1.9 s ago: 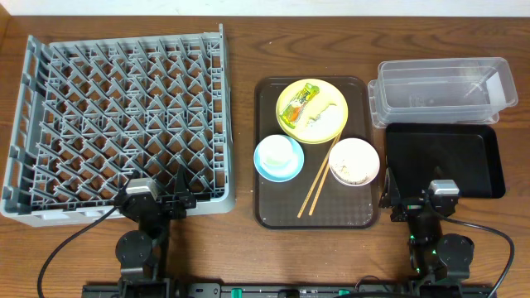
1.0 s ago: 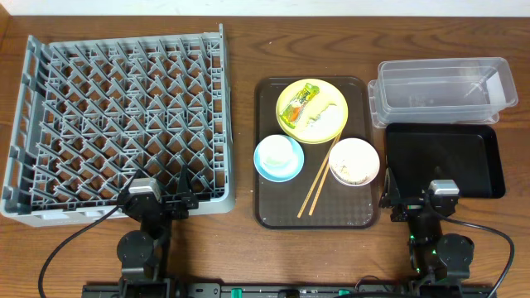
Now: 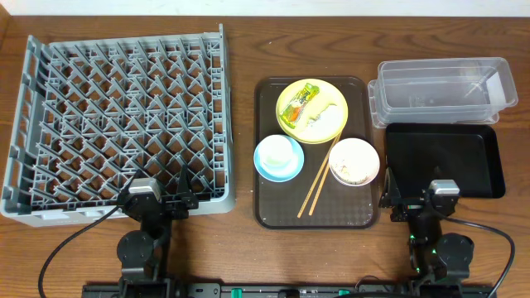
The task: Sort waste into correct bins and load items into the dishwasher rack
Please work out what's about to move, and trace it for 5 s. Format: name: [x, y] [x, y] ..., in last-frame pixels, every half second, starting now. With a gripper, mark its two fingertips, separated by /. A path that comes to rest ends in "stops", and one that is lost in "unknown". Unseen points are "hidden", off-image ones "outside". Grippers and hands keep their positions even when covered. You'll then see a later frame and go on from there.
crumpled white napkin: [322, 117] [322, 117] [322, 117] hidden hidden hidden hidden hidden hidden [407, 97] [407, 97]
robot's left gripper: [145, 172]/[186, 167] [143, 183]/[185, 177] stops
robot's right gripper: [388, 169]/[432, 170] [391, 144]/[437, 144] [358, 108]/[401, 98] [325, 97]/[353, 93] [315, 123]/[328, 123] [325, 117]/[325, 117] [412, 69]/[422, 74] [392, 67]/[415, 79] [391, 72]/[427, 88] [337, 71]/[370, 74] [295, 103]/[316, 106]

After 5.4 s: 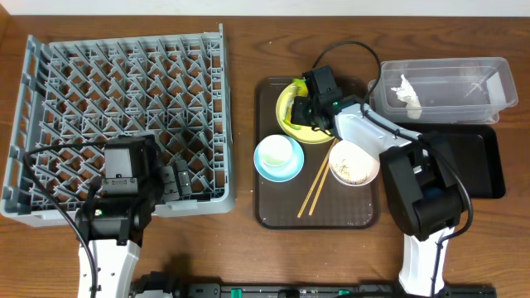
green-yellow snack wrapper: [296, 103] [363, 75] [424, 94] [432, 94] [440, 94] stops
pale pink bowl: [354, 161] [354, 161] [354, 161] [354, 161] [354, 161] hidden hidden [371, 156] [404, 149] [404, 154] [416, 149]
leftover rice: [353, 166] [353, 166] [353, 166] [353, 166] [353, 166] hidden hidden [373, 161] [408, 158] [412, 168] [415, 170]
robot's right gripper: [300, 113]/[300, 113] [347, 79]/[347, 79] [427, 85]/[433, 90] [391, 88]/[411, 96] [341, 142]/[361, 141] [324, 169]/[334, 168] [332, 172]/[332, 172] [348, 138]/[348, 138] [393, 136]/[393, 136] [400, 147]/[400, 147] [418, 143]/[418, 143]

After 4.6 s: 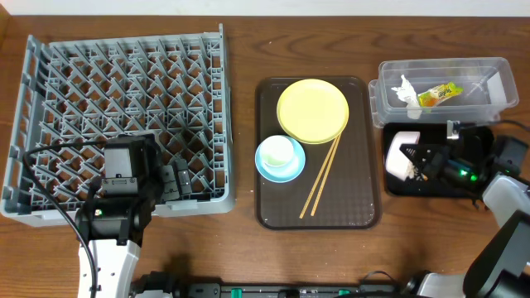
pale pink bowl: [402, 155] [419, 147] [432, 148] [443, 148] [446, 145] [446, 142] [429, 139] [389, 133] [349, 116] [337, 113] [324, 109]
leftover rice: [412, 170] [416, 170] [427, 171] [433, 171] stops
robot's right gripper: [402, 147]/[402, 147] [424, 143]/[424, 143] [440, 145]/[440, 145] [448, 145]/[448, 145] [451, 139]/[451, 139] [452, 138]/[452, 138] [436, 135]/[436, 135] [383, 127]/[383, 127] [332, 118]/[332, 118] [320, 123]/[320, 123] [308, 114]/[308, 114]

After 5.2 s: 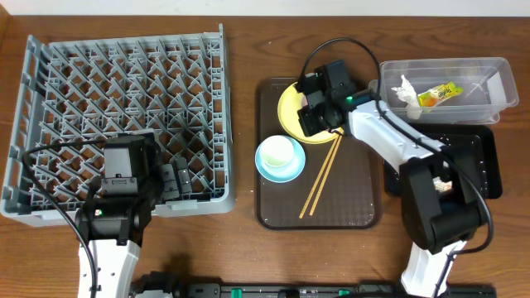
white cup: [277, 152] [277, 152] [277, 152] [288, 135] [304, 118] [300, 116] [287, 120] [283, 119] [283, 116] [285, 118] [288, 122]
robot's left gripper: [142, 177]/[185, 169] [142, 177]/[185, 169] [142, 177]/[185, 169] [142, 177]/[185, 169] [154, 163]/[195, 157] [219, 123]/[239, 113] [267, 127]/[275, 117] [279, 125]/[285, 117] [281, 120]/[286, 111] [285, 121]/[290, 113] [285, 124]/[293, 121]
robot's right gripper: [302, 120]/[302, 120] [292, 117]/[307, 111] [287, 142]/[293, 139] [286, 154]/[286, 154] [321, 111]/[321, 111] [296, 116]/[296, 116] [286, 115]/[286, 115] [284, 114]/[284, 114] [284, 112]/[284, 112] [276, 116]/[276, 115] [294, 106]/[296, 105]

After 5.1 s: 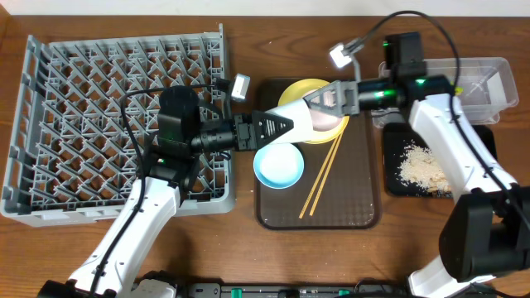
white cup: [289, 123] [234, 128] [179, 134] [151, 146] [156, 163] [162, 161] hidden [162, 161] stops
robot's left gripper: [283, 125]/[292, 123] [231, 116]/[245, 111] [155, 124]/[179, 115] [130, 162]/[157, 152] [139, 172]/[167, 161] [130, 164]/[169, 149] [215, 133]/[255, 140] [275, 155]/[309, 174] [291, 175]/[313, 191] [297, 180]/[304, 186] [300, 180]/[301, 180]
robot's right gripper: [304, 100]/[307, 100] [338, 104]/[347, 107] [359, 123]/[371, 124] [383, 121]/[399, 121] [379, 124]/[405, 123] [375, 124]/[409, 123] [374, 123]/[413, 124] [376, 123]/[415, 126] stops

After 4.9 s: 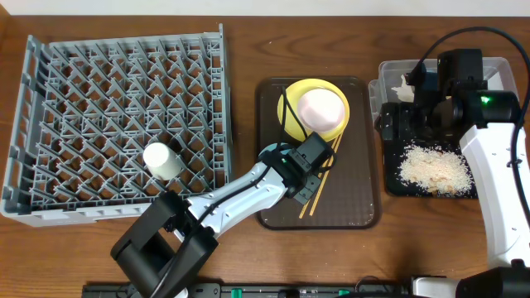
light blue bowl: [281, 166] [272, 153] [233, 108] [178, 92] [168, 99] [158, 106] [153, 109] stops
robot's left gripper: [300, 181]/[301, 181] [302, 170]/[303, 170] [235, 105]/[236, 105] [177, 89]/[178, 89] [160, 90]/[160, 89] [140, 101]/[143, 96] [124, 110]/[138, 93] [174, 102]/[210, 97] [263, 83]/[300, 98] [311, 105]/[337, 129] [315, 116]/[330, 130]
robot's right gripper: [376, 125]/[415, 128] [376, 125]/[415, 128] [376, 125]/[415, 128] [376, 125]/[415, 128] [376, 125]/[415, 129] [376, 126]/[415, 129] [376, 126]/[415, 130] [398, 123]/[437, 135] [409, 130]/[450, 144] [416, 132]/[459, 149] [416, 133]/[459, 150]

